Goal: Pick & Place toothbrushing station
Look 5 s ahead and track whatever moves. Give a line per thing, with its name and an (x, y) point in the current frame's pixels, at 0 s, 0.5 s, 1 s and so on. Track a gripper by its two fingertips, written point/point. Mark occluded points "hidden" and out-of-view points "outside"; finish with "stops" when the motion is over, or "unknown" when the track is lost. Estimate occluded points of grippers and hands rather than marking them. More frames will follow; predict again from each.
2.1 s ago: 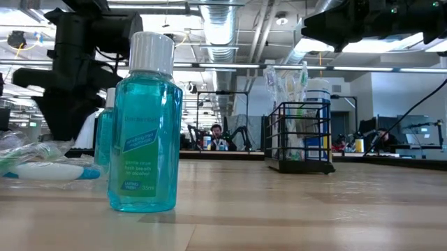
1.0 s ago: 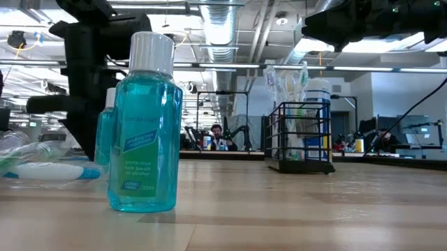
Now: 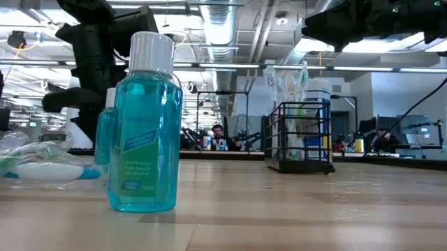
wrapped light blue toothbrush: (78, 162) (78, 162) (78, 162) (78, 162) (78, 162) (78, 162) (83, 158) (112, 130) (155, 89) (198, 48) (216, 16)
robot's left gripper: (120, 158)/(112, 160) (100, 159)/(91, 161) (91, 143)/(81, 144) (86, 149)/(76, 152) (84, 153)/(73, 156) (74, 166)/(64, 170) (82, 160)/(82, 161) (105, 129)/(105, 129) (137, 91)/(136, 91) (178, 42)/(178, 42) (195, 1)/(194, 1)
robot's right gripper: (304, 24)/(301, 31) (304, 24)/(301, 32) (304, 24)/(301, 32) (304, 25)/(301, 33) (304, 25)/(301, 33) (304, 25)/(301, 34) (304, 25)/(301, 33) (302, 26)/(299, 34) (279, 26)/(277, 33) (260, 11)/(258, 21) (242, 8)/(241, 22)

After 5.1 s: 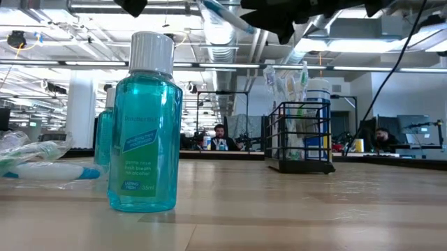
wrapped light blue toothbrush: (219, 10) (220, 8) (223, 10) (226, 10) (229, 8) (225, 14) (225, 5) hidden hidden hidden hidden
robot's right gripper: (242, 7)/(241, 21) (240, 10)/(239, 24) (229, 16)/(229, 28) (225, 25)/(225, 25) (226, 24)/(226, 24) (224, 33)/(224, 34) (222, 20)/(222, 21) outside outside outside outside

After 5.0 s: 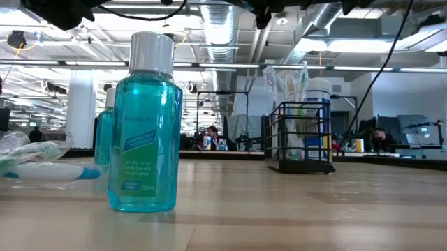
wrapped light blue toothbrush: hidden hidden hidden hidden hidden (220, 5) (225, 20) (254, 43) (260, 55) (266, 68) (270, 84)
robot's left gripper: outside outside outside outside outside outside outside (254, 25)/(255, 25) (270, 42)/(270, 42) (270, 56)/(271, 56) (273, 69)/(273, 69)
robot's right gripper: outside (213, 5)/(213, 6) outside outside (214, 13)/(214, 17) (243, 34)/(242, 40) (273, 51)/(274, 56) (289, 52)/(289, 57) stops

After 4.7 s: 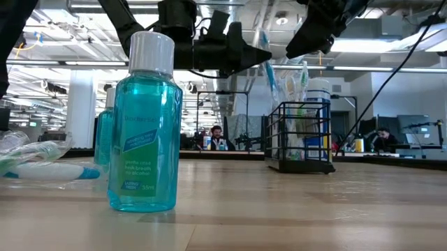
wrapped light blue toothbrush: (269, 73) (271, 91) (273, 107) (274, 110) (276, 113) stops
robot's left gripper: (271, 56)/(271, 55) (274, 77)/(274, 77) (274, 89)/(275, 89) (272, 92)/(274, 91) (271, 98)/(275, 96) (263, 91)/(268, 88) (224, 84)/(226, 79) (190, 105)/(191, 98) (166, 127)/(167, 117) (110, 125)/(117, 112) (48, 127)/(61, 112)
robot's right gripper: (288, 52)/(288, 56) (287, 51)/(288, 56) (287, 51)/(287, 56) (287, 51)/(287, 55) (287, 51)/(287, 55) (287, 50)/(287, 55) (285, 48)/(285, 53) (283, 45)/(283, 50) (284, 44)/(284, 50) (285, 41)/(285, 47) (285, 41)/(285, 47)

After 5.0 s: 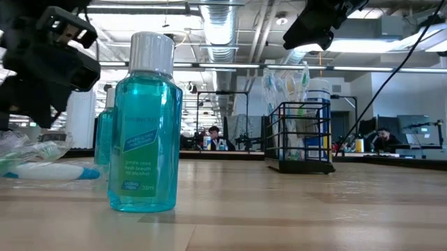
wrapped purple toothbrush: (8, 142) (8, 142) (7, 145) (4, 153) (4, 153) (7, 155) (14, 150) (23, 128) (47, 85) (106, 51) (165, 17)
wrapped green toothbrush: (22, 156) (22, 156) (21, 156) (17, 155) (15, 156) (15, 156) (24, 154) (34, 152) stops
wrapped white and blue toothbrush: (45, 172) (45, 172) (43, 172) (38, 172) (36, 172) (30, 172) stops
robot's left gripper: (48, 127)/(61, 112) (12, 127)/(28, 112) outside/(11, 128) outside/(0, 137) outside outside outside (18, 130)/(18, 130) (74, 79)/(74, 79) outside outside
robot's right gripper: (285, 41)/(285, 47) (285, 40)/(285, 47) (284, 40)/(285, 47) (283, 38)/(284, 45) (283, 38)/(284, 45) (277, 58)/(278, 64) (272, 50)/(273, 56) (271, 49)/(272, 55) (264, 38)/(265, 45) outside/(250, 3) outside

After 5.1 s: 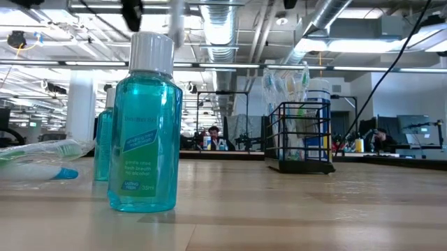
wrapped purple toothbrush: (177, 10) (200, 12) (224, 14) (231, 14) (235, 14) (238, 14) (270, 16) (293, 27) (311, 40) (313, 51) (311, 58)
robot's right gripper: outside outside outside outside outside outside outside outside (304, 8)/(304, 8) (306, 24)/(306, 24) (300, 34)/(300, 34)

